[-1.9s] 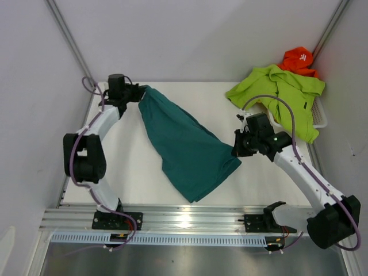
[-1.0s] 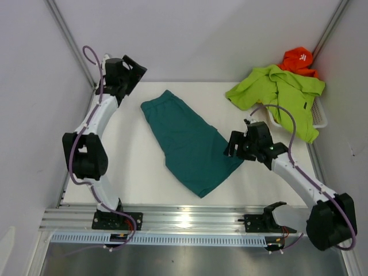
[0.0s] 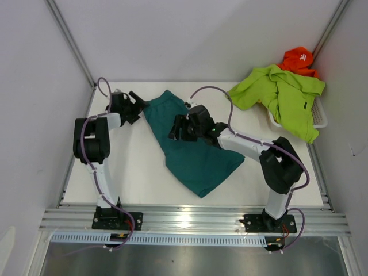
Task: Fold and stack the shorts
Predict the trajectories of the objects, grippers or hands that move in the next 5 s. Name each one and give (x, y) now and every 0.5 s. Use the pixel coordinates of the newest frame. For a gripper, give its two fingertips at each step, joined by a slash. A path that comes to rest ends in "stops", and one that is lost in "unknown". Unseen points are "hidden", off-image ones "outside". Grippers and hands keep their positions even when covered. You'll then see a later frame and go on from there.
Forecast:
teal shorts: (189, 145) (190, 147) (193, 153) (199, 159) (206, 164) (208, 166) (208, 166) (210, 165) (214, 165) (210, 163) (198, 155)
robot's left gripper: (140, 116)/(149, 104) (148, 107)/(153, 97) (155, 107)/(155, 107) (144, 122)/(144, 122) (139, 141)/(150, 133) (138, 151)/(146, 141) (139, 155)/(147, 143) (147, 149)/(155, 137) (157, 147)/(159, 144) (155, 134)/(155, 134) (148, 130)/(148, 130)
robot's right gripper: (168, 137)/(180, 138) (167, 148)/(178, 149) (167, 151)/(178, 151) (190, 161)/(201, 160) (191, 157)/(202, 155) (185, 156)/(196, 155) (184, 156)/(195, 155) (184, 156)/(196, 156) (185, 156)/(196, 156) (192, 159)/(202, 159) (200, 160)/(200, 160)

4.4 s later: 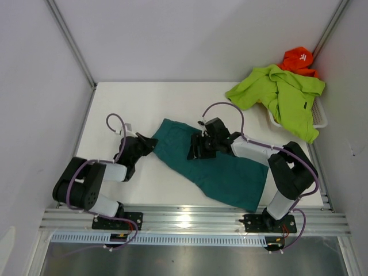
teal shorts: (214, 166) (199, 156) (194, 153) (191, 154) (193, 153) (196, 151) (196, 150) (192, 150) (191, 149) (192, 149) (194, 152)
robot's left gripper: (156, 140)/(156, 140) (148, 130)/(148, 130) (149, 131)/(149, 131) (164, 132)/(164, 132) (177, 140)/(177, 140) (180, 139)/(180, 139) (178, 138)/(178, 138) (175, 137)/(175, 137) (186, 134)/(186, 134) (199, 136)/(199, 136) (209, 141)/(227, 154)
robot's right gripper: (188, 158)/(199, 157) (202, 161)/(202, 161) (186, 155)/(186, 155) (174, 156)/(174, 156) (174, 150)/(174, 150) (177, 141)/(177, 141) (179, 135)/(179, 135) (176, 132)/(177, 133) (205, 117)/(210, 120) (218, 136)/(223, 139) (236, 131)/(242, 134)

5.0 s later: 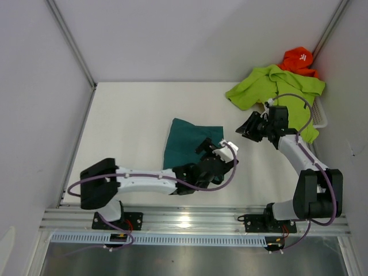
teal shorts: (194, 152) (194, 153) (194, 153) (194, 153) (187, 149) (180, 145) (174, 139) stops
robot's left gripper: (209, 141)/(227, 154) (181, 134)/(200, 140) (174, 128)/(192, 132) (174, 123)/(189, 127) (179, 129)/(183, 130) (160, 140)/(160, 140) (133, 147)/(148, 137) (157, 133)/(177, 133) (177, 142)/(195, 146) (190, 142)/(208, 145) (198, 142)/(198, 142)
robot's right gripper: (236, 131)/(242, 134) (217, 138)/(224, 142) (197, 163)/(210, 166) (193, 171)/(207, 183) (203, 167)/(204, 168) (206, 150)/(206, 150) (185, 119)/(197, 122) (201, 128)/(212, 131) (219, 126)/(231, 130) (228, 124)/(240, 129) (232, 125)/(243, 130)

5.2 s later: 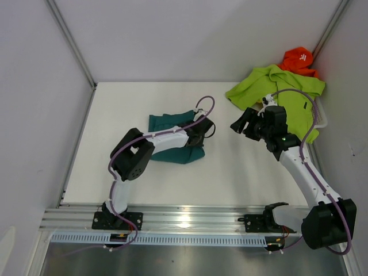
teal shorts: (175, 137) (137, 118) (126, 108) stops
lime green shorts: (282, 96) (282, 96) (282, 96) (282, 96) (281, 96) (280, 94) (277, 91) (234, 67) (225, 150) (223, 165) (221, 173)
robot's left gripper: (195, 142)/(195, 142) (150, 114)/(150, 114) (142, 101)/(145, 101) (133, 92)/(151, 92) (154, 121)/(172, 119) (147, 135)/(165, 134) (146, 142)/(164, 141) (145, 142)/(163, 141) (128, 137)/(147, 135) (142, 145)/(161, 146) (188, 172)/(202, 186)
robot's right gripper: (232, 126)/(243, 130) (228, 125)/(239, 129) (222, 120)/(232, 123) (216, 124)/(227, 127) (247, 104)/(263, 114) (273, 92)/(288, 104) (287, 93)/(287, 93) (256, 41)/(256, 41) (231, 81)/(236, 81) (213, 138)/(234, 136) (232, 163)/(251, 164)

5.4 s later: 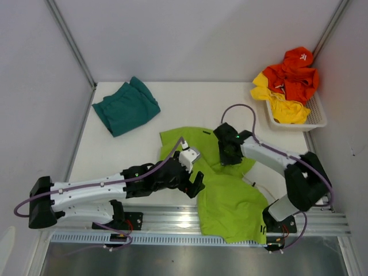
lime green shorts: (220, 178) (210, 169) (200, 160) (191, 151) (185, 148) (180, 146) (179, 147) (180, 146) (183, 145) stops
robot's left gripper: (189, 171)/(204, 186) (198, 180)/(211, 198) (234, 182)/(250, 199) (236, 188)/(251, 200) (219, 192)/(219, 192) (131, 152)/(136, 152) (126, 155)/(149, 158) (166, 169)/(183, 184) (168, 167)/(185, 181) (177, 169)/(192, 185) (201, 170)/(209, 185)
robot's right gripper: (225, 164)/(232, 163) (212, 128)/(226, 129) (248, 135)/(263, 142) (259, 133)/(271, 142) (257, 132)/(269, 141) (224, 149)/(237, 152) (208, 156)/(220, 159) (207, 153)/(207, 153) (208, 149)/(222, 143) (216, 144)/(234, 147) (219, 155)/(234, 160)

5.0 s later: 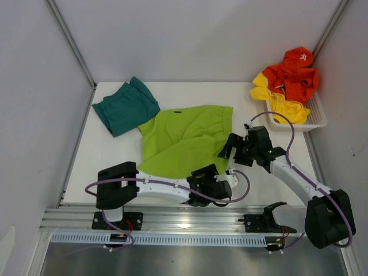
lime green shorts: (184, 145) (183, 148) (181, 151) (180, 152) (181, 151) (180, 151) (180, 152) (187, 151) (196, 150) stops
robot's left gripper: (201, 170)/(209, 185) (202, 175)/(202, 175) (177, 157)/(177, 157) (178, 159)/(178, 159) (177, 153)/(177, 153) (177, 153)/(177, 153) (168, 147)/(182, 149) (169, 164)/(185, 175) (177, 186)/(194, 200) (176, 193)/(189, 203) (179, 204)/(181, 206)
robot's right gripper: (219, 155)/(234, 160) (227, 149)/(242, 156) (216, 156)/(231, 160) (198, 170)/(214, 161) (197, 173)/(209, 161) (198, 165)/(200, 163) (207, 157)/(207, 157) (246, 141)/(246, 141) stops

